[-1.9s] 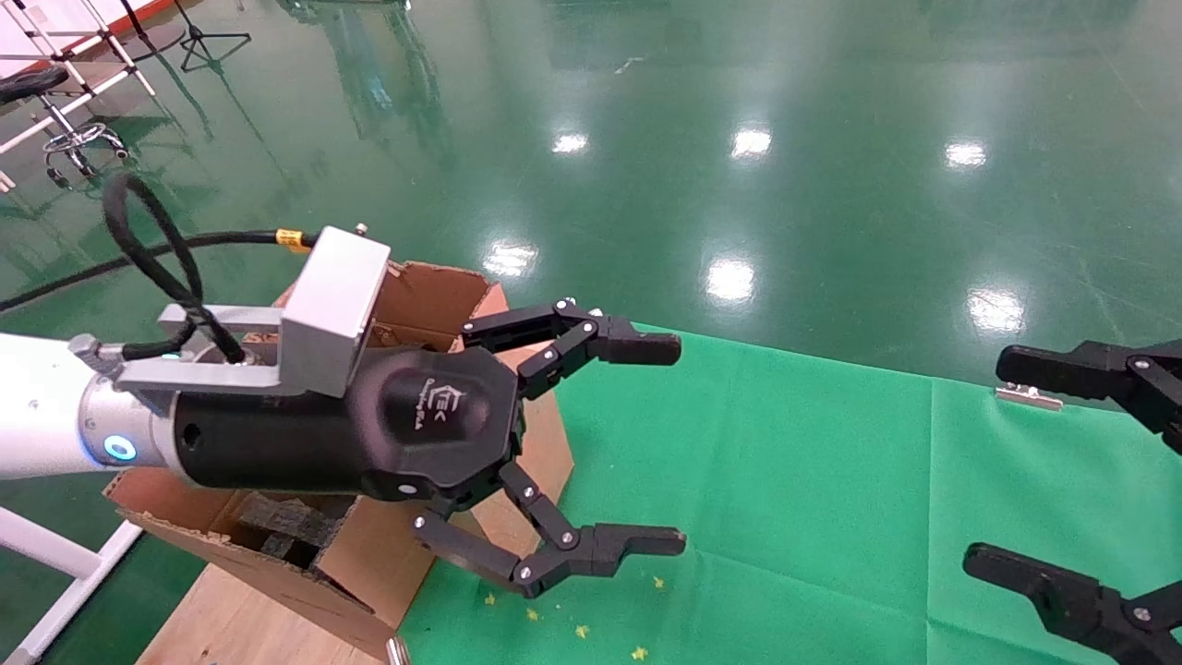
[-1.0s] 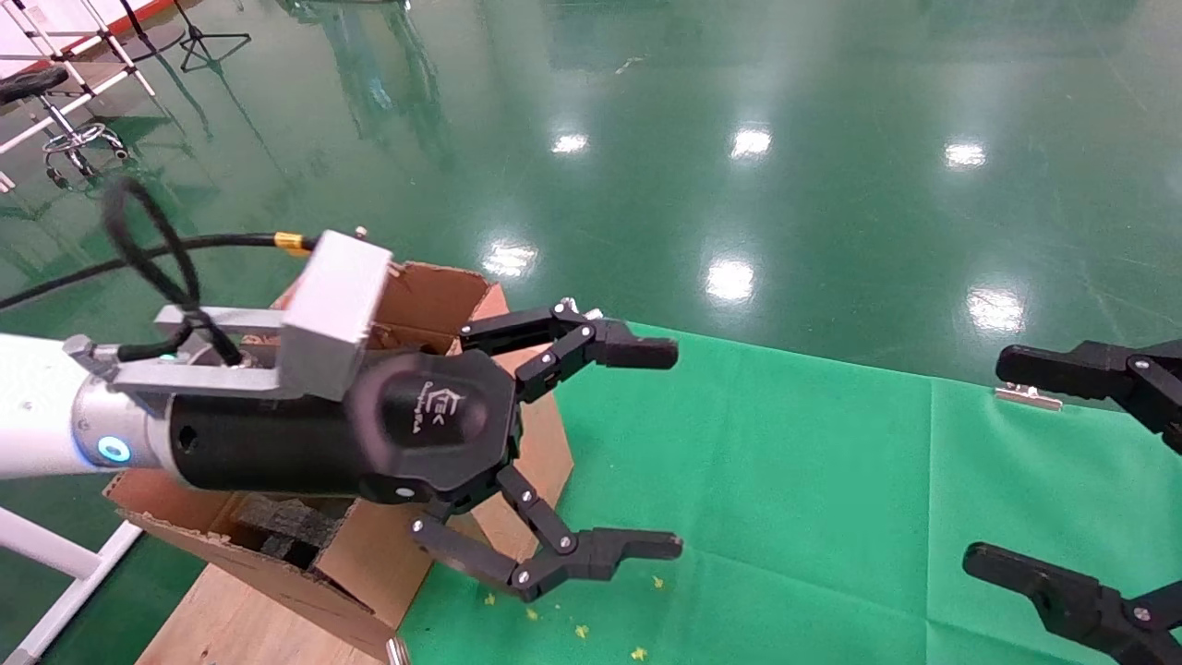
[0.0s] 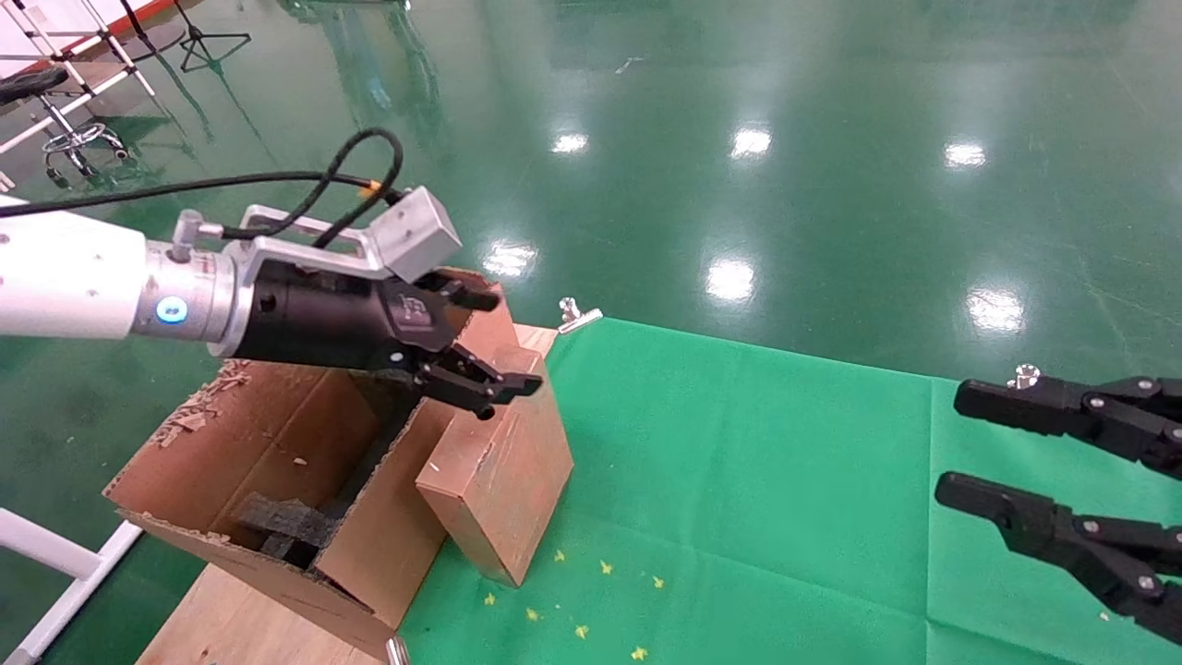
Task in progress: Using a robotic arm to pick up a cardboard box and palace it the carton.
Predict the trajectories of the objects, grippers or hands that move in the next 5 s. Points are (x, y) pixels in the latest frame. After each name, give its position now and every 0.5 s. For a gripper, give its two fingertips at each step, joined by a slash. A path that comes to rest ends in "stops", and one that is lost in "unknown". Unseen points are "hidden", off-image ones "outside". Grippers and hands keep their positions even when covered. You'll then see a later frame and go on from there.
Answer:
small cardboard box: (500, 465) (508, 456) (506, 465) (506, 467) (506, 467) (506, 467) (441, 374) (359, 257) (302, 243) (283, 382) (287, 406)
robot's left gripper: (535, 404)/(509, 335) (521, 385)/(472, 346) (535, 377)/(484, 343) (545, 428)/(494, 392) (545, 441)/(495, 403) (545, 438)/(499, 404) (539, 410)/(509, 388) (447, 208)/(429, 196) (299, 237)/(282, 226) (287, 334)/(272, 325) (266, 375)/(252, 366)
robot's right gripper: (1141, 557)/(1157, 446) (1128, 512)/(1134, 477) (1128, 499)/(1130, 489) (1128, 498)/(1130, 489) (1129, 499)/(1131, 488) (1129, 517)/(1136, 472) (1145, 565)/(1163, 441) (1175, 609)/outside outside stops

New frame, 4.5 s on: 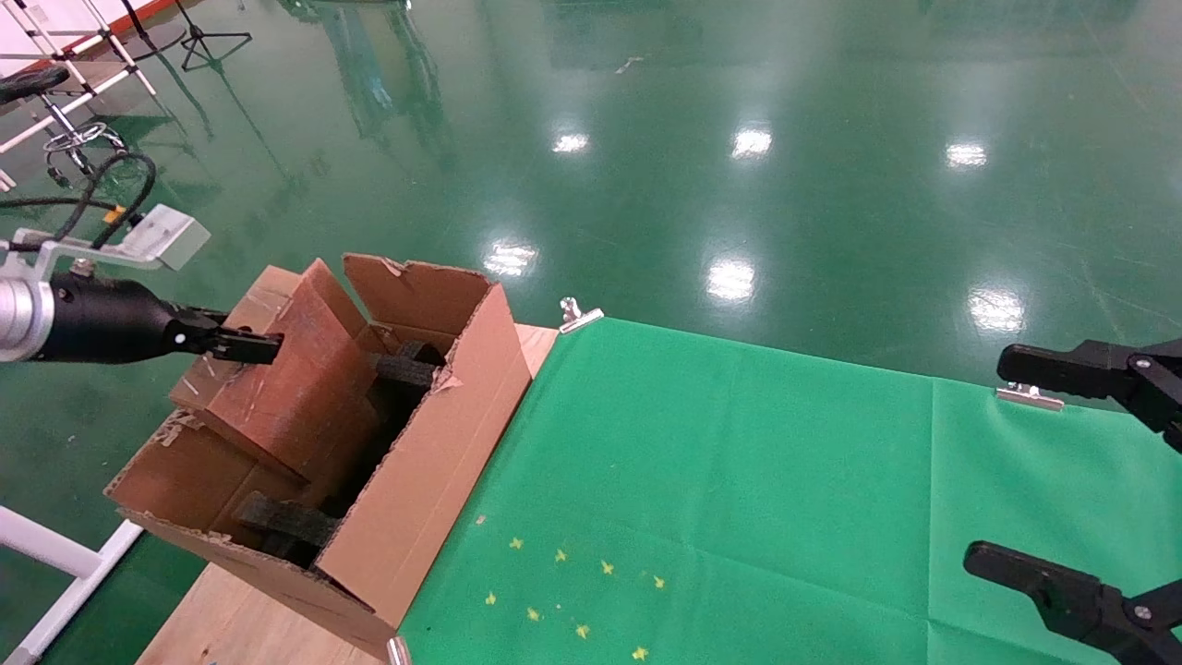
small cardboard box: (283, 382) (287, 406) (292, 430) (293, 443) (297, 440) (338, 466) (346, 474) stops
robot's left gripper: (287, 334)/(272, 325) (266, 375)/(252, 366) (298, 414)/(285, 406) (305, 432)/(291, 425) (306, 439)/(284, 428) (313, 415)/(276, 392) (365, 332)/(323, 299) (390, 316)/(350, 275) (468, 326)/(435, 276) (558, 358)/(534, 288) (630, 422)/(616, 318)

